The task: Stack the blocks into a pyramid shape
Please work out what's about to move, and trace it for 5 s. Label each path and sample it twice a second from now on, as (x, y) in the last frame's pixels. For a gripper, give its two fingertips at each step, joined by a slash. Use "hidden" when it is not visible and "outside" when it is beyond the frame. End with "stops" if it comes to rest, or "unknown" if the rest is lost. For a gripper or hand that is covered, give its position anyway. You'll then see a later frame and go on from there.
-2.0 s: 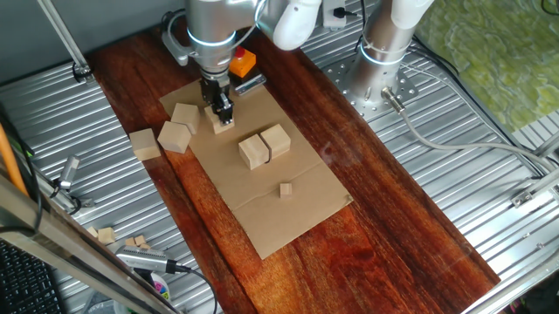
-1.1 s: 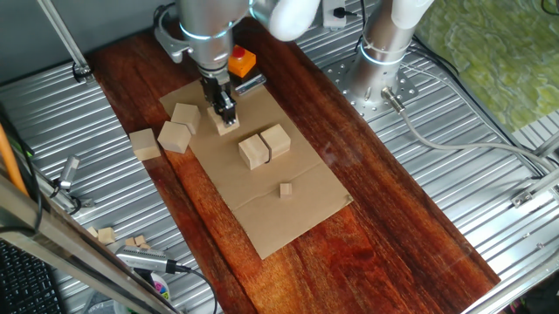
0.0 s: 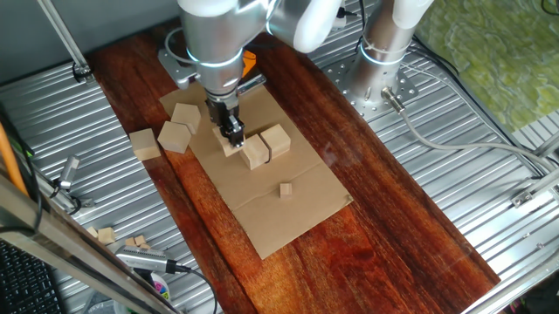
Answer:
gripper: (234, 145)/(222, 130) (233, 147)/(221, 132) (233, 149)/(221, 134) (233, 148)/(221, 133) (233, 149)/(221, 133) (232, 147)/(220, 132) (233, 146)/(220, 131) (233, 146)/(221, 131) (235, 149)/(222, 134) (236, 157)/(223, 142) (235, 157)/(223, 142)

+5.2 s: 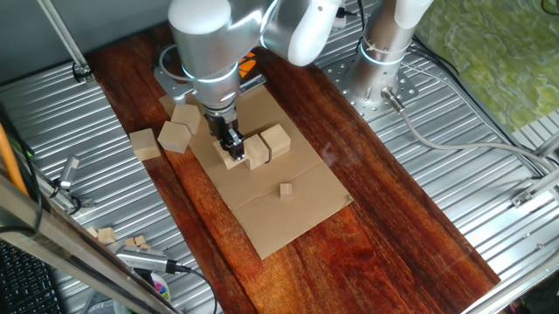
wooden cube: (230, 153) (230, 154) (230, 156) (231, 158) (232, 161) stops
gripper: (235, 158)/(223, 143) (235, 159)/(223, 145) (236, 162)/(223, 147) (235, 164)/(223, 150) (236, 167)/(224, 152) stops

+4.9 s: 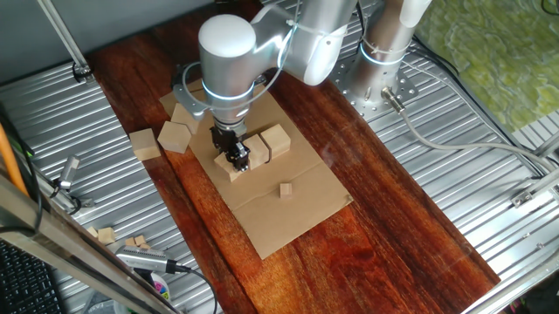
gripper: (237, 169)/(224, 155) (237, 169)/(223, 154) (237, 167)/(223, 153) (239, 168)/(221, 148) (236, 166)/(223, 150) (230, 157)/(228, 155) (229, 156)/(229, 156) (230, 156)/(230, 156) (228, 156)/(228, 156) (212, 170)/(212, 170) (210, 172)/(210, 172)

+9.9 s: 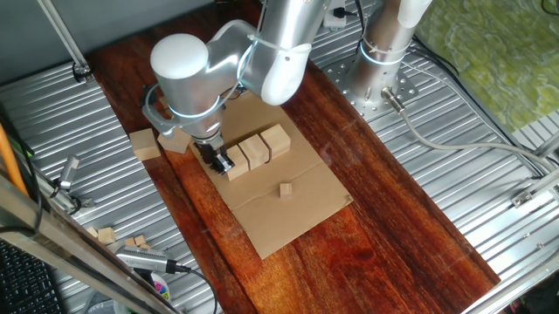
gripper: (220, 172)/(220, 172) (220, 172)/(220, 172) (216, 171)/(216, 171) (204, 166)/(204, 166) (200, 158)/(200, 158) (199, 145)/(194, 143) (204, 148)/(188, 139) stops

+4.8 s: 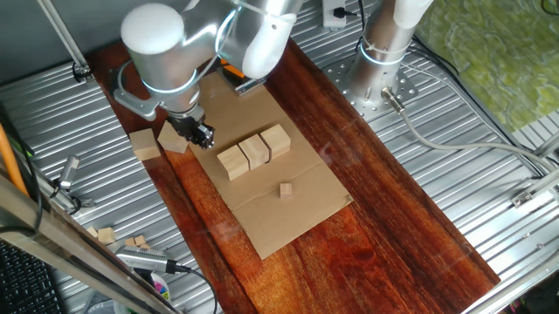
wooden cube: hidden hidden (185, 119) (185, 119) (185, 119) (185, 119) (185, 119) (185, 119) (188, 116) (197, 111) (205, 108)
gripper: (203, 147)/(191, 140) (203, 147)/(191, 140) (196, 139)/(184, 133) (182, 125)/(170, 120) (189, 118)/(174, 114) (197, 118)/(172, 112) (196, 121)/(171, 113) (193, 121)/(176, 113) (195, 117)/(178, 108) (201, 113)/(185, 103) (213, 111)/(199, 99)

